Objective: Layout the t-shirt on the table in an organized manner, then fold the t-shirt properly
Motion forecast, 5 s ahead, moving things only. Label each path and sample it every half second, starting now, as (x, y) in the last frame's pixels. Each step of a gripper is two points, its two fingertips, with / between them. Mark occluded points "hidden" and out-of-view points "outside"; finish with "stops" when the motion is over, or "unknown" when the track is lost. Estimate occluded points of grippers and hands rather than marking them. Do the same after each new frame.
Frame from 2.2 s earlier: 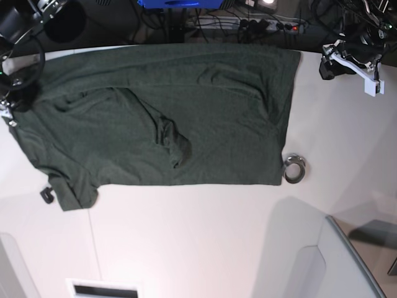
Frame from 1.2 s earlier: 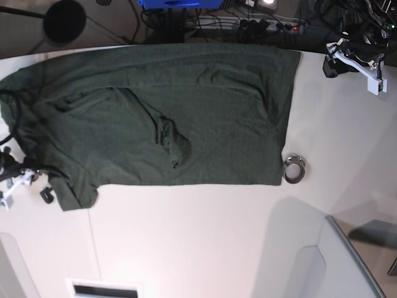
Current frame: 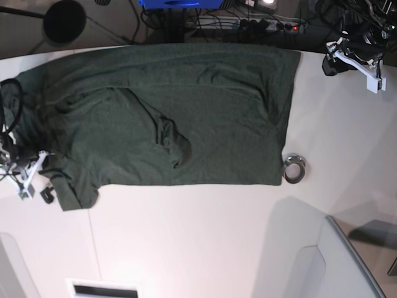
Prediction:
robot's left gripper: (345, 66)/(326, 71) (332, 78)/(310, 79) (332, 85)/(311, 86) (332, 86)/(311, 86) (336, 82)/(314, 82) (340, 86)/(317, 86) (340, 83)/(318, 83) (339, 78)/(317, 78) (338, 76)/(316, 76) (339, 79)/(317, 78) (293, 143)/(271, 140)
robot's right gripper: (47, 163)/(38, 165) (44, 163)/(43, 163) (40, 163)/(39, 163) (39, 153)/(38, 154) (53, 129)/(52, 129) (35, 177)/(19, 177) (48, 210)/(47, 210) (19, 198)/(15, 197) (13, 206)/(13, 206) (103, 208)/(102, 208) (132, 179)/(124, 184)

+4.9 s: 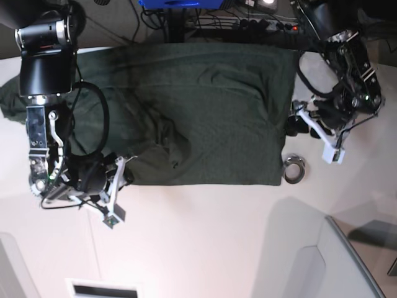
dark green t-shirt: (160, 115) (160, 116) (160, 116) (159, 117) (159, 117) (159, 117) (159, 117) (158, 118) (156, 118) (153, 114) (150, 111)
shiny tape roll: (294, 169) (311, 172) (328, 176) (338, 178) stops
robot's left gripper: (309, 132)/(286, 130) (255, 167)/(235, 165) (292, 168)/(270, 170) (283, 174)/(265, 179) (288, 180)/(270, 185) (288, 175)/(262, 179) (288, 173)/(263, 183) (277, 178)/(276, 178) (267, 165)/(267, 165) (270, 145)/(269, 145) (268, 130)/(267, 129)
robot's right gripper: (136, 182)/(128, 187) (89, 184)/(81, 187) (87, 177)/(78, 179) (87, 174)/(79, 177) (87, 173)/(79, 176) (88, 170)/(79, 173) (88, 170)/(79, 172) (88, 161)/(80, 164) (89, 161)/(80, 164) (91, 172)/(83, 174) (76, 193)/(61, 189)

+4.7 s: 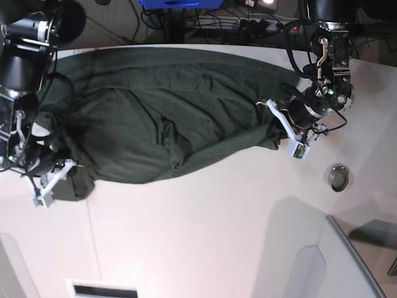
robot's left gripper: (269, 136)/(268, 135) (270, 126)/(269, 126) (271, 124)/(270, 123) (272, 124)/(271, 124) (271, 124)/(271, 124) (272, 124)/(271, 124) (272, 127)/(271, 127) (278, 131)/(277, 131) (280, 147)/(279, 147) (290, 153)/(289, 152) (286, 145)/(285, 144)
robot's right gripper: (80, 176)/(72, 175) (71, 200)/(55, 194) (69, 186)/(55, 180) (62, 181)/(48, 174) (65, 180)/(59, 177) (59, 189)/(58, 189) (53, 196)/(51, 196) (72, 217)/(71, 217) (61, 209)/(59, 209) (63, 217)/(62, 217) (65, 194)/(64, 194)

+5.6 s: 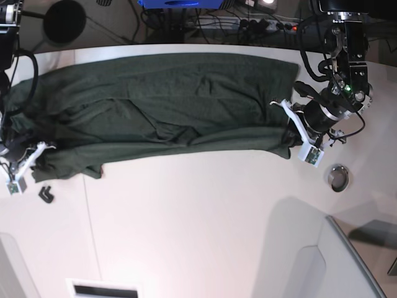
robot's left gripper: (285, 141)/(285, 141) (285, 142)/(284, 141) (282, 136)/(281, 135) (279, 127)/(278, 127) (272, 105)/(271, 105) (281, 123)/(266, 108) (275, 110)/(259, 94) (276, 91)/(261, 77) stops
robot's right gripper: (46, 169)/(45, 170) (42, 150)/(41, 150) (39, 134)/(38, 134) (41, 126)/(40, 126) (41, 137)/(23, 134) (77, 167)/(57, 173) (87, 165)/(69, 169) (79, 179)/(79, 180) (41, 212)/(40, 212) (14, 238)/(13, 237) outside

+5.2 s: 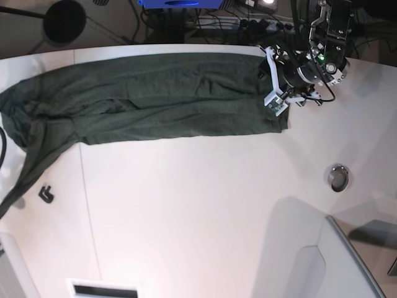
robot's left gripper: (277, 90)/(261, 76) (277, 89)/(262, 75) (287, 111)/(270, 97) (353, 115)/(334, 106) (380, 95)/(362, 91) (378, 99)/(360, 95) (374, 96)/(357, 92) (374, 95)/(356, 91) (374, 94)/(356, 91) (374, 94)/(357, 91) (345, 78)/(329, 77)
robot's right gripper: outside outside outside (6, 152)/(5, 152) (4, 116)/(4, 116) outside (15, 118)/(14, 118) (112, 116)/(111, 116) (171, 105)/(170, 106) (181, 89)/(165, 105) (126, 115)/(106, 125)

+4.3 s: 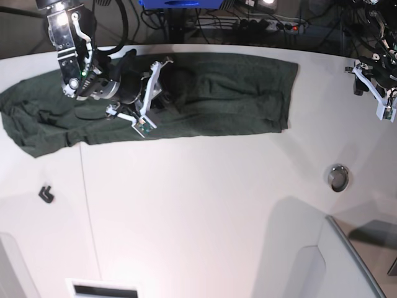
dark green t-shirt: (146, 99) (146, 99) (146, 99) (146, 99) (148, 99) (155, 100) (163, 100) (165, 101) (157, 101) (150, 101) (147, 101)
robot's left gripper: (374, 94)/(356, 91) (375, 80)/(359, 76) (340, 92)/(331, 92) (302, 104)/(278, 107) (276, 107)/(254, 109) (269, 97)/(267, 97) (315, 107)/(313, 107) (270, 95)/(268, 94) (250, 99)/(248, 99) (216, 114)/(214, 114) (198, 126)/(195, 126)
robot's right gripper: (180, 100)/(173, 105) (167, 96)/(150, 110) (119, 105)/(101, 112) (116, 102)/(98, 109) stops

